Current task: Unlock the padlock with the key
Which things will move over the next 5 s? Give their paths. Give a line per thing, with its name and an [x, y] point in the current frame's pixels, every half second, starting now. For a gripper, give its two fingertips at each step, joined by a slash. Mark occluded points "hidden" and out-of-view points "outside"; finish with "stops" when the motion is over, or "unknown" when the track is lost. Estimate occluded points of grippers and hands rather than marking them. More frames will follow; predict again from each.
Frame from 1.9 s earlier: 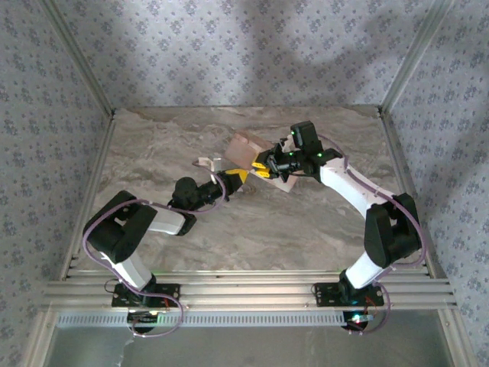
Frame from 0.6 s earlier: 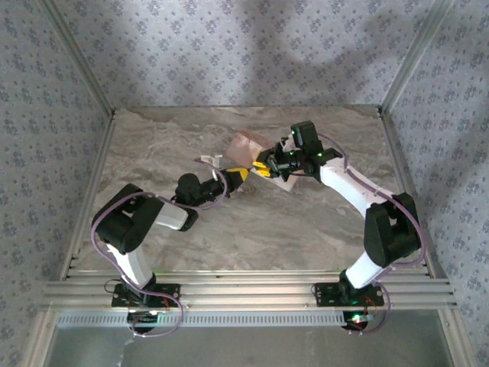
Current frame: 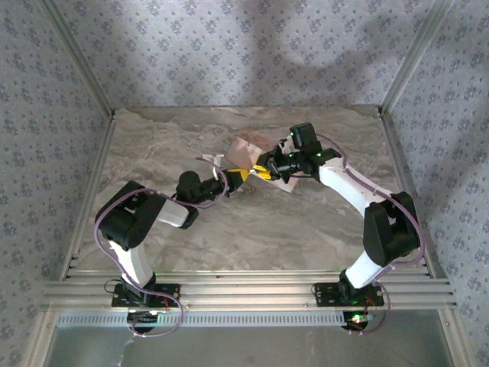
small blue padlock: [254, 171] [257, 175] [260, 176] [263, 176] [265, 178] [267, 179] hidden hidden hidden [267, 179] [267, 179]
small metal key: [250, 172] [254, 176] [254, 181] [243, 190] [244, 188] [244, 186] [245, 185] [245, 186] [242, 185] [233, 180] [237, 164]
robot's left gripper: [247, 172]/[247, 172] [250, 176]/[250, 176] [254, 180]/[254, 180] [237, 189]/[238, 189] [238, 187]/[238, 187] [243, 185]/[243, 185] [244, 186]/[245, 187] [244, 184]/[244, 184] [243, 185]/[243, 185] [227, 175]/[232, 179] [234, 160]/[236, 163]
robot's right gripper: [254, 168]/[256, 171] [257, 171]/[260, 174] [257, 172]/[259, 175] [260, 177]/[263, 179] [256, 184]/[270, 190] [259, 165]/[272, 173] [244, 170]/[253, 178] [242, 173]/[250, 180] [245, 178]/[245, 178] [250, 164]/[250, 164] [248, 157]/[248, 157]

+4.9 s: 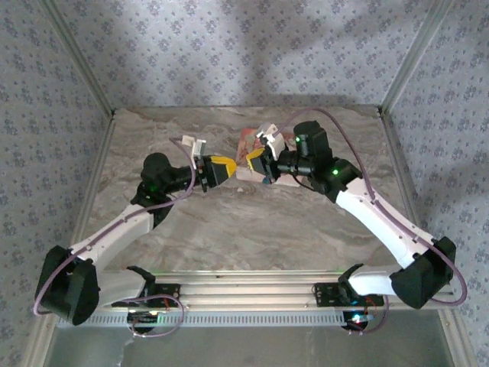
small blue padlock: [267, 179] [269, 178] [267, 179] [267, 179] [267, 179] hidden hidden hidden hidden [259, 175] [257, 176]
small metal key: [237, 165] [240, 158] [239, 158] [239, 160] [234, 170] [231, 188] [228, 191] [229, 192] [229, 194] [233, 196] [238, 194]
robot's left gripper: [234, 162]/[235, 165] [237, 156]/[237, 158] [237, 157]/[237, 158] [238, 158]/[238, 158] [230, 171]/[230, 171] [227, 190]/[227, 190] [224, 193]/[224, 193] [224, 194]/[224, 194] [223, 196]/[223, 196] [231, 201]/[231, 201] [237, 194]/[237, 194]
robot's right gripper: [248, 159]/[248, 159] [242, 151]/[242, 151] [239, 152]/[239, 152] [238, 153]/[238, 153] [254, 149]/[267, 147] [264, 192]/[280, 192] [261, 182]/[274, 183] [264, 178]/[275, 179] [266, 175]/[270, 175] [260, 174]/[263, 175] [253, 176]/[256, 177]

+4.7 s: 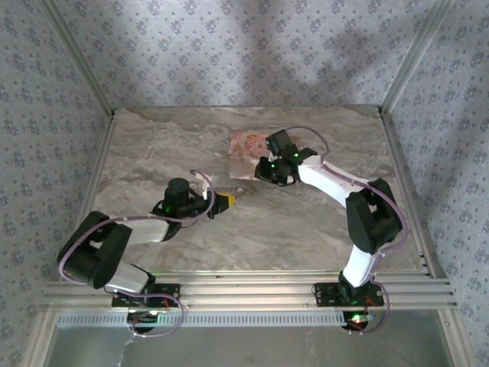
pink illustrated box: [265, 155] [262, 158] [259, 161] [258, 163] [258, 162] [257, 162] [257, 163] [259, 162] [261, 162] [264, 163] [267, 163]
small blue padlock: [259, 175] [255, 177] [252, 178] [250, 179] [250, 179] [250, 178] [249, 178] [250, 176] [252, 176] [255, 180] [258, 186]
small metal key: [236, 198] [239, 192] [243, 186] [246, 181] [247, 181] [247, 181] [247, 180] [248, 179] [250, 179] [252, 185] [255, 192]
robot's left gripper: [233, 198]/[234, 198] [238, 190]/[238, 190] [240, 184]/[240, 184] [242, 183]/[242, 183] [243, 183]/[243, 183] [243, 182]/[243, 182] [244, 181]/[244, 181] [247, 179]/[247, 179] [248, 182]/[248, 182] [249, 186]/[249, 186] [252, 201]/[253, 201]
robot's right gripper: [258, 175]/[261, 176] [252, 175]/[254, 177] [250, 175]/[252, 177] [250, 175]/[252, 177] [250, 174]/[252, 176] [249, 175]/[252, 177] [249, 175]/[251, 177] [250, 173]/[252, 175] [252, 178]/[253, 179] [255, 184]/[255, 184] [258, 198]/[258, 198]

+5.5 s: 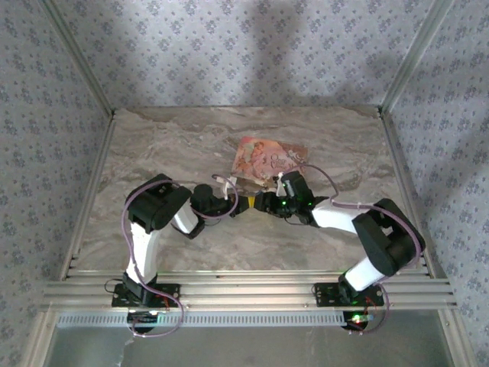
robot's right gripper: [254, 203]/[262, 206] [262, 196]/[272, 202] [257, 190]/[267, 198] [256, 190]/[266, 197] [261, 190]/[264, 193] stops

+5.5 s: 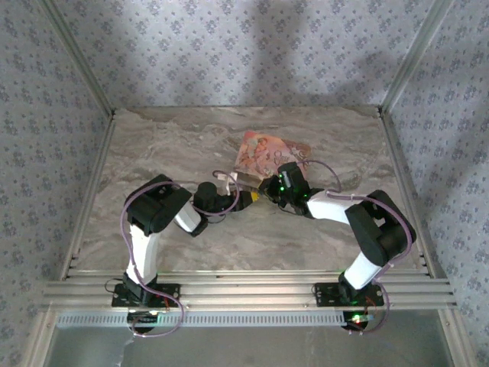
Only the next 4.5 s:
robot's left gripper: [256, 195]/[257, 195] [258, 196]/[258, 196] [255, 194]/[255, 194] [257, 194]/[257, 194] [258, 202]/[258, 202] [258, 205]/[258, 205] [255, 201]/[255, 201] [256, 201]/[256, 201] [259, 200]/[259, 200] [261, 202]/[261, 202]
robot's right gripper: [261, 187]/[262, 189] [261, 189]/[262, 190] [256, 188]/[258, 189] [258, 187]/[259, 189] [256, 192]/[262, 196] [253, 194]/[263, 202] [252, 197]/[262, 205] [255, 197]/[264, 204] [257, 195]/[265, 203] [263, 199]/[266, 202]

